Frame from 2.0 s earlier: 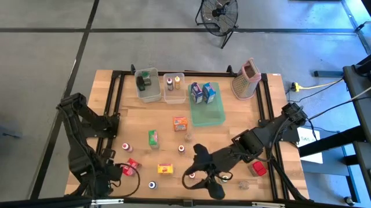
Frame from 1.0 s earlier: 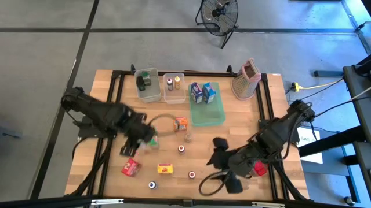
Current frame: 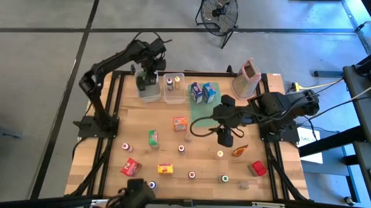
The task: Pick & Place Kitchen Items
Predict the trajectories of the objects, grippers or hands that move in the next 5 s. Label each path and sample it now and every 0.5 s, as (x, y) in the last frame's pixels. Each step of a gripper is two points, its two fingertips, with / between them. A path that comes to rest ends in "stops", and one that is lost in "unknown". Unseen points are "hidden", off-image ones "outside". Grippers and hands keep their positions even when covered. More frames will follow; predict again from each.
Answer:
robot's left gripper: (154, 72)/(154, 79) (154, 70)/(155, 76) (153, 72)/(154, 78) (154, 71)/(155, 77) (153, 72)/(154, 78) (154, 71)/(155, 76) (154, 71)/(155, 77) (152, 71)/(153, 77) (151, 74)/(152, 81) (149, 69)/(151, 79) (150, 50)/(154, 62)
robot's right gripper: (209, 130)/(211, 118) (210, 123)/(212, 112) (212, 122)/(213, 111) (212, 122)/(213, 111) (212, 121)/(213, 110) (212, 121)/(213, 110) (211, 121)/(213, 109) (210, 121)/(212, 109) (210, 121)/(211, 109) (207, 120)/(209, 109) (219, 117)/(222, 107)

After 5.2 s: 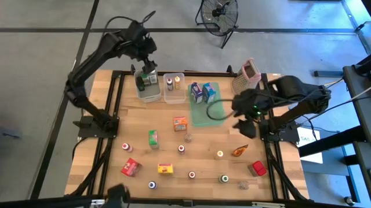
robot's left gripper: (153, 54)/(157, 66) (162, 70)/(164, 83) (166, 84)/(168, 98) (165, 102)/(169, 117) (162, 114)/(165, 130) (161, 113)/(165, 129) (161, 114)/(166, 130) (160, 119)/(164, 135) (159, 123)/(162, 139) (159, 123)/(162, 140) (156, 129)/(159, 147)
robot's right gripper: (233, 127)/(234, 117) (246, 143)/(246, 132) (245, 148)/(243, 136) (238, 141)/(237, 130) (229, 151)/(229, 139) (231, 144)/(231, 128) (231, 140)/(230, 124) (233, 141)/(231, 126) (234, 143)/(232, 127) (225, 152)/(223, 137) (221, 160)/(219, 145)

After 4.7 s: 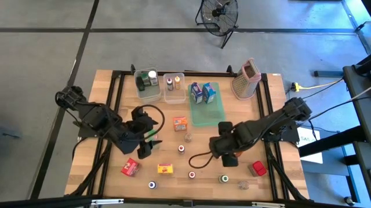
robot's left gripper: (158, 124)/(161, 141) (155, 132)/(158, 150) (154, 134)/(158, 152) (154, 134)/(158, 152) (154, 134)/(158, 151) (154, 133)/(158, 151) (154, 133)/(158, 151) (154, 133)/(158, 151) (154, 134)/(158, 152) (151, 140)/(154, 158) (151, 140)/(151, 159)
robot's right gripper: (223, 155)/(221, 140) (221, 161)/(219, 145) (221, 161)/(220, 147) (219, 161)/(218, 147) (219, 162)/(218, 148) (218, 162)/(217, 149) (217, 158)/(217, 150) (217, 157)/(217, 151) (221, 160)/(220, 154) (217, 146)/(217, 140) (205, 120)/(205, 114)

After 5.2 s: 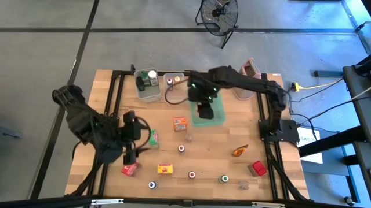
robot's left gripper: (150, 129)/(151, 148) (145, 119)/(147, 137) (146, 113)/(150, 130) (148, 116)/(153, 132) (160, 135)/(163, 152) (176, 146)/(180, 163) (189, 145)/(192, 162) (191, 142)/(195, 159) (192, 146)/(194, 157) (191, 150)/(192, 155) (189, 152)/(190, 157)
robot's right gripper: (198, 111)/(197, 106) (188, 96)/(188, 91) (180, 90)/(181, 86) (181, 103)/(181, 98) (190, 129)/(188, 123) (192, 154)/(190, 147) (193, 153)/(191, 146) (190, 156)/(188, 149) (189, 156)/(188, 149) (189, 157)/(187, 149) (198, 142)/(197, 127)

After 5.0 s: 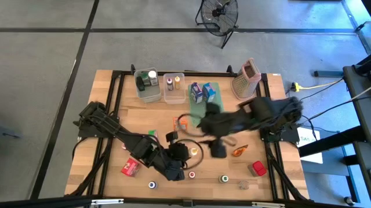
yellow-tipped sauce bottle: (194, 153) (182, 144) (177, 148) (179, 150) (179, 151) (181, 152) (188, 151) (203, 155) (206, 165) (205, 172) (197, 170)
robot's left gripper: (189, 152)/(190, 157) (184, 144)/(185, 150) (186, 146)/(186, 153) (187, 147)/(188, 154) (189, 148)/(189, 154) (189, 148)/(189, 155) (187, 145)/(189, 156) (178, 145)/(179, 157) (182, 150)/(181, 158) (187, 157)/(184, 164) (185, 163)/(180, 169)
robot's right gripper: (198, 142)/(197, 127) (212, 152)/(209, 135) (185, 152)/(185, 133) (175, 160)/(175, 143) (174, 160)/(173, 146) (173, 159)/(172, 150) (175, 158)/(175, 149) (198, 163)/(196, 154) (204, 174)/(201, 167) (200, 179)/(198, 173) (194, 178)/(192, 172)

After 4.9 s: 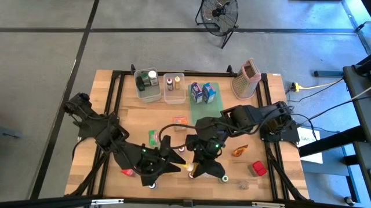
yellow-tipped sauce bottle: (197, 170) (197, 169) (196, 168) (196, 169) (197, 169) (197, 169) (198, 169) (198, 168) (199, 163) (192, 155) (184, 116)
robot's left gripper: (185, 163)/(181, 169) (187, 163)/(182, 169) (192, 161)/(188, 166) (195, 163)/(190, 168) (195, 164)/(190, 170) (198, 165)/(193, 170) (198, 164)/(194, 169) (198, 162)/(194, 167) (199, 160)/(195, 165) (191, 153)/(188, 160) (184, 110)/(183, 117)
robot's right gripper: (194, 177)/(192, 172) (192, 175)/(190, 170) (192, 175)/(190, 169) (193, 175)/(191, 170) (192, 173)/(191, 168) (193, 173)/(191, 168) (193, 172)/(191, 167) (192, 171)/(190, 164) (198, 166)/(194, 154) (219, 151)/(216, 137) (233, 140)/(231, 125)

